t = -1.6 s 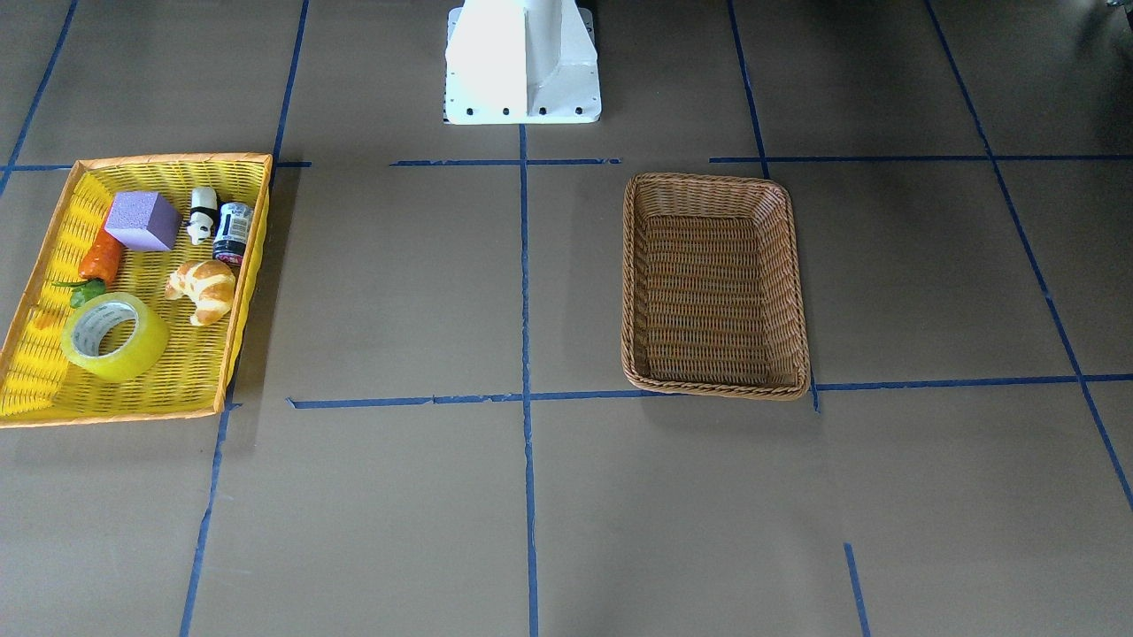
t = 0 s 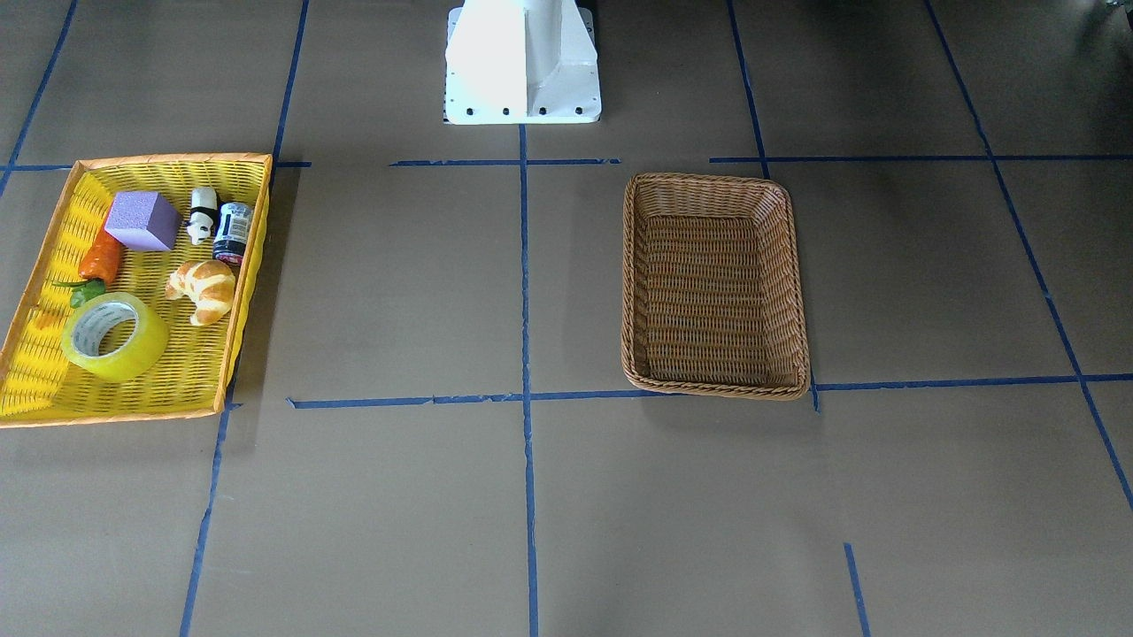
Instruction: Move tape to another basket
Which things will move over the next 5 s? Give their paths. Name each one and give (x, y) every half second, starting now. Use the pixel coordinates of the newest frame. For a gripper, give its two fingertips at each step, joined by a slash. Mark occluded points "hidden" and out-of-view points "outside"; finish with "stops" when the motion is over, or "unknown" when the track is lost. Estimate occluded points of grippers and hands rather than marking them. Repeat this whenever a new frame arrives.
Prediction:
yellow tape roll: (115, 336) (115, 336) (115, 336) (115, 336) (115, 336) (115, 336) (115, 336) (146, 314) (188, 285) (229, 255) (335, 188)
robot's left gripper: outside outside outside outside outside outside outside outside outside (1106, 209)/(1037, 196) (830, 134)/(768, 101)
robot's right gripper: outside outside outside (80, 314)/(7, 337) (113, 337)/(47, 357) (111, 333)/(48, 351) (103, 339)/(53, 352) (93, 343)/(79, 347) (124, 312)/(110, 317) (210, 259)/(198, 262) (333, 185)/(324, 191)

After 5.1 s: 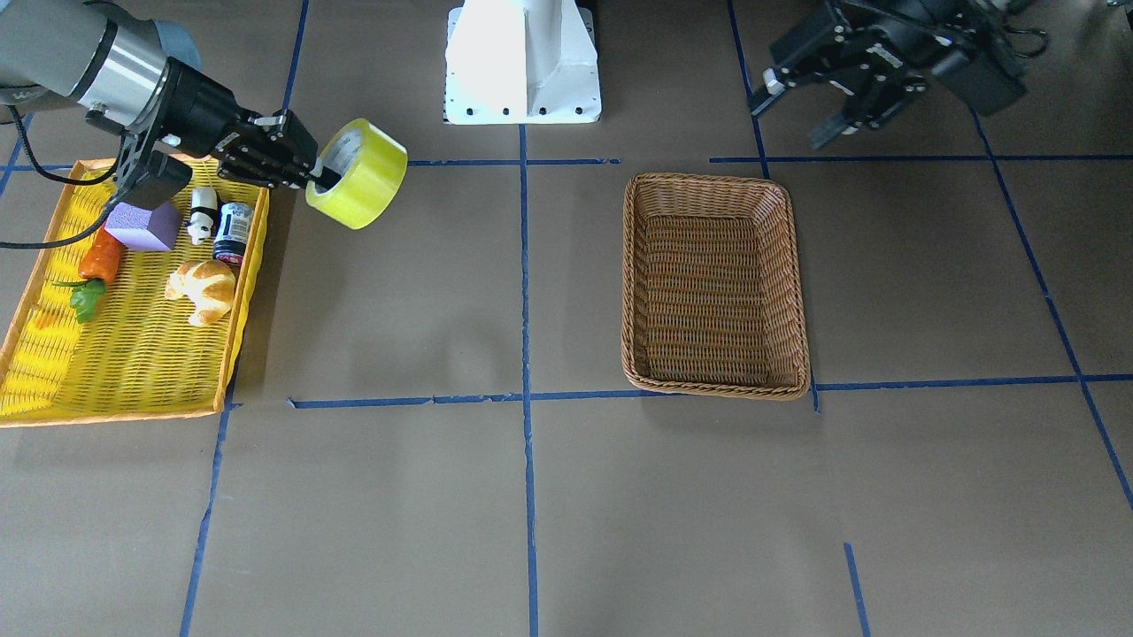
robot's left gripper: (780, 117)/(719, 80) (642, 38)/outside outside outside outside outside outside outside outside outside (570, 105)/(570, 105)
robot's right gripper: (350, 165)/(342, 171) (413, 41)/(410, 53) outside outside outside outside outside outside outside outside/(403, 41) (276, 120)/(262, 153)

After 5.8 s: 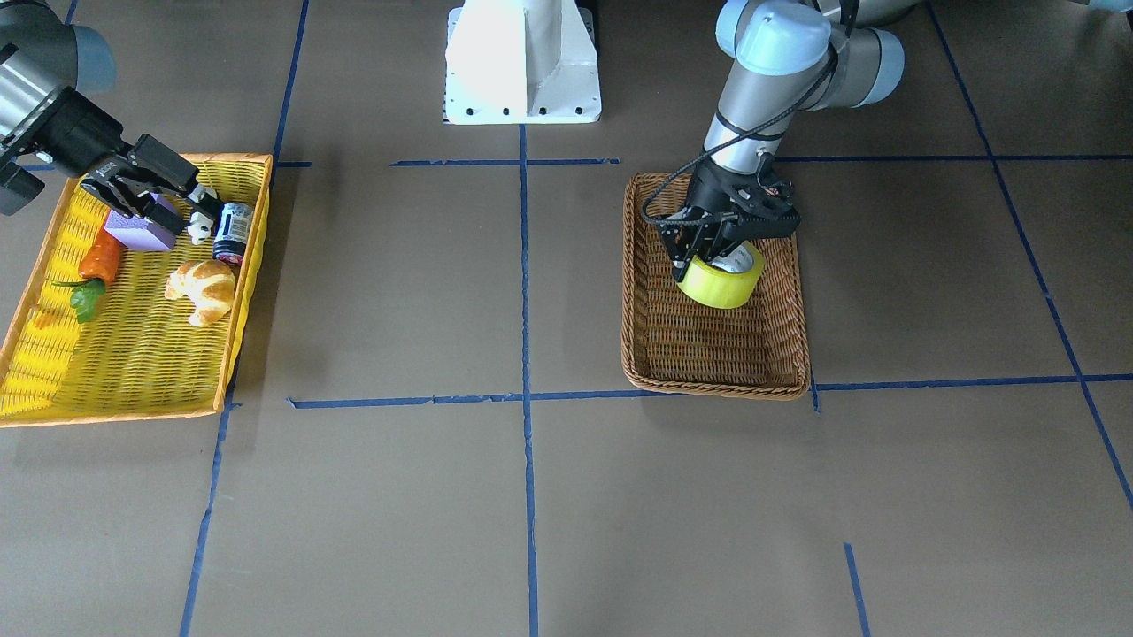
robot's left gripper: (697, 281)/(697, 281) (709, 300)/(708, 300) (710, 293)/(709, 293) (699, 279)/(698, 279) (699, 276)/(695, 277) (717, 269)/(677, 274) (811, 242)/(741, 241) (1074, 218)/(988, 207) outside outside outside
robot's right gripper: (217, 215)/(183, 231) (219, 215)/(185, 232) (220, 216)/(186, 233) (223, 220)/(189, 236) (229, 223)/(194, 239) (228, 224)/(193, 240) (163, 246)/(126, 254) outside outside outside outside

